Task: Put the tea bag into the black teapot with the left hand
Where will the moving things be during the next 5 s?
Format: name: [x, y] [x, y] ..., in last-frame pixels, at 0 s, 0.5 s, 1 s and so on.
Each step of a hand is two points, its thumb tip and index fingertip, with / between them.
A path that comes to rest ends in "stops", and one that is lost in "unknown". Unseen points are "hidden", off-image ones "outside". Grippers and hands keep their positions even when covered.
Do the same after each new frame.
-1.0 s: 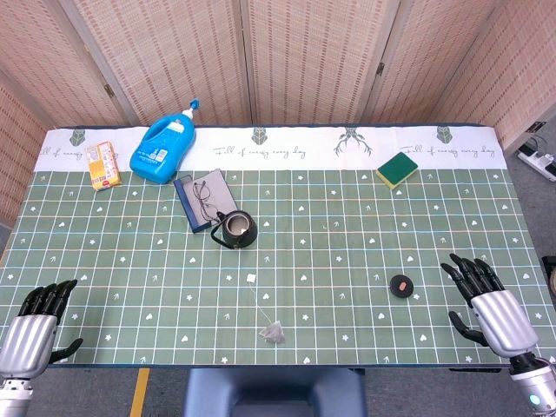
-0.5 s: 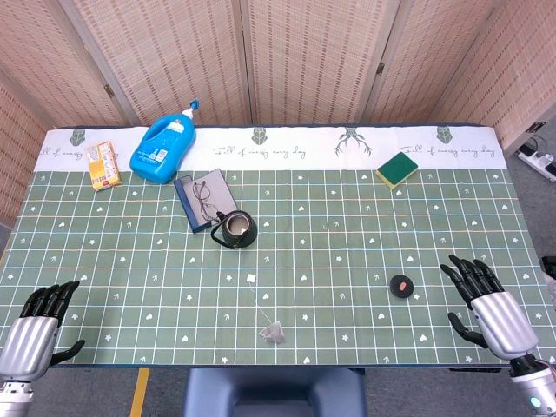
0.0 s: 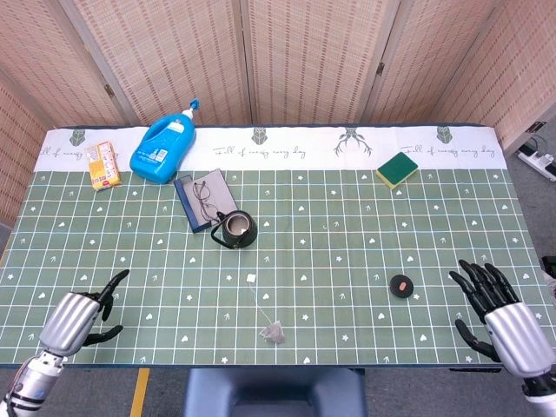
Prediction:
left robot hand: [122, 327]/[129, 271] [172, 295]/[183, 270] [197, 276]/[208, 255] [215, 279]/[227, 260] [231, 284]/[243, 266] [243, 287]/[255, 271] [248, 285]/[256, 273] [251, 283]/[256, 276] [248, 286]/[252, 281] [242, 284]/[245, 279] [237, 279]/[239, 274]
right robot hand: [457, 321]/[450, 273] [478, 331]/[477, 282] [481, 324]/[485, 274] [502, 331]/[515, 279] [515, 337]/[532, 287] [525, 344]/[546, 295] [529, 349]/[553, 300] [526, 346]/[549, 296] [526, 345]/[549, 296] [523, 344]/[544, 294] [521, 343]/[540, 294]

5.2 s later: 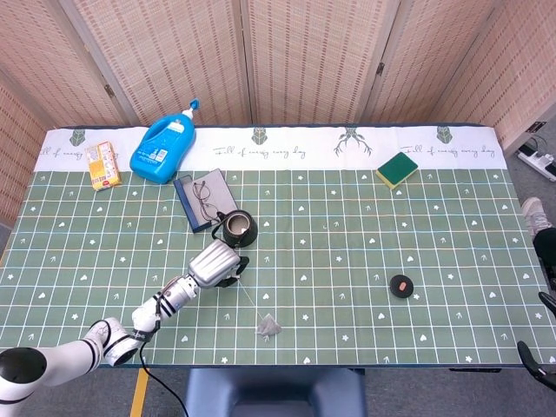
tea bag: [268, 327] [244, 288] [227, 270] [221, 232] [216, 219] [223, 215] [235, 217] [240, 224] stops
left robot hand: [236, 278]/[238, 273] [226, 248]/[228, 242] [222, 215]/[225, 206] [220, 204]/[221, 197] [226, 204]/[227, 198] [233, 204]/[234, 198] [238, 208]/[239, 202] [235, 221]/[237, 215] [227, 237]/[229, 231] [220, 252]/[224, 239] [208, 256]/[223, 216]
right robot hand: [520, 342]/[539, 294] [520, 334]/[538, 283] [515, 328]/[532, 276] [517, 323]/[535, 272] [518, 323]/[537, 271] [521, 325]/[541, 273] [523, 328]/[544, 277] [519, 331]/[539, 280] [513, 330]/[529, 279] [508, 329]/[522, 278] [505, 329]/[517, 279]

